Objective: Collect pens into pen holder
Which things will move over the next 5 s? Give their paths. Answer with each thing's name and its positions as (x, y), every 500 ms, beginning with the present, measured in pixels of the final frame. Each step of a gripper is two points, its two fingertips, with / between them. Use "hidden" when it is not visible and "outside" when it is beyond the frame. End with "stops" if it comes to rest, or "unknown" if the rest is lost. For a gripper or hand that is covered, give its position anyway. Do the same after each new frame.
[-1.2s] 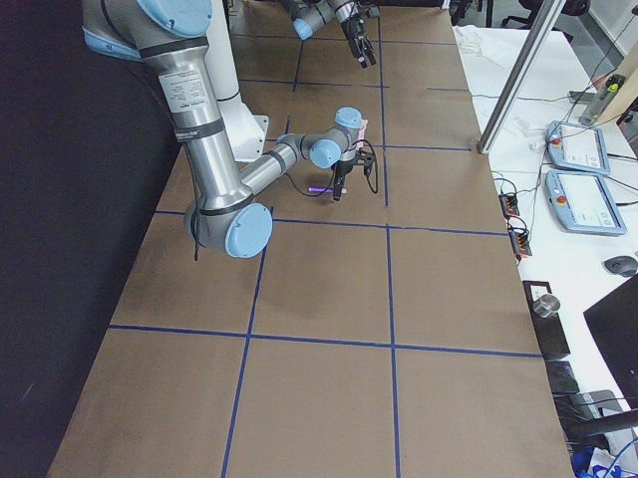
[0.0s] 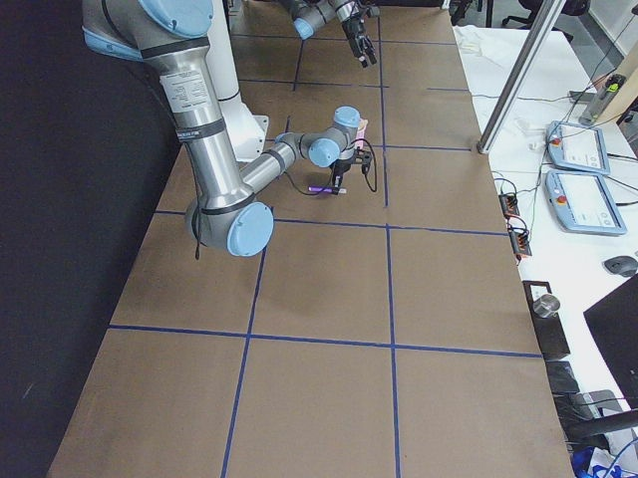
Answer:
purple pen: (327, 190) (330, 180) (346, 146) (357, 118) (359, 105) (361, 98) (365, 103) (360, 112) (358, 120) (355, 129) hidden
robot's left gripper: (374, 64)/(366, 67) (374, 64)/(366, 67) (371, 66)/(364, 71) (371, 64)/(365, 71) (371, 61)/(365, 70) (371, 61)/(365, 69) (371, 60)/(365, 69) (371, 60)/(365, 69) (372, 59)/(366, 68) (374, 55)/(368, 63) (379, 39)/(373, 48)
robot's right gripper: (335, 188)/(334, 195) (338, 180)/(337, 183) (352, 144)/(351, 148) (372, 106)/(372, 110) (369, 88)/(370, 92) (367, 92)/(369, 95) (370, 98)/(372, 101) (365, 105)/(367, 108) (358, 97)/(364, 108) (357, 92)/(365, 109) (372, 106)/(380, 124)

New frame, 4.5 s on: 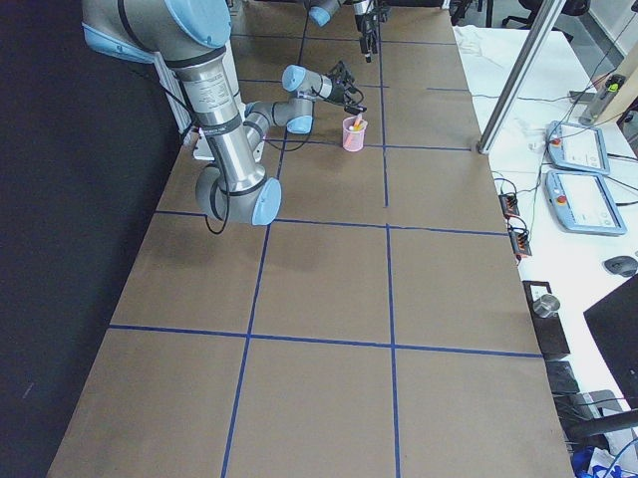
robot's left gripper: (374, 54)/(368, 62) (379, 38)/(373, 46) (382, 21)/(376, 30) (381, 1)/(378, 10) outside outside outside outside stops
robot's right gripper: (357, 92)/(366, 109) (373, 108)/(381, 126) (397, 147)/(402, 167) (402, 210)/(408, 233) (387, 264)/(395, 292) (380, 279)/(386, 309) (368, 295)/(367, 329) (353, 312)/(348, 348) (346, 319)/(340, 357) (347, 313)/(339, 351) (342, 319)/(333, 356)

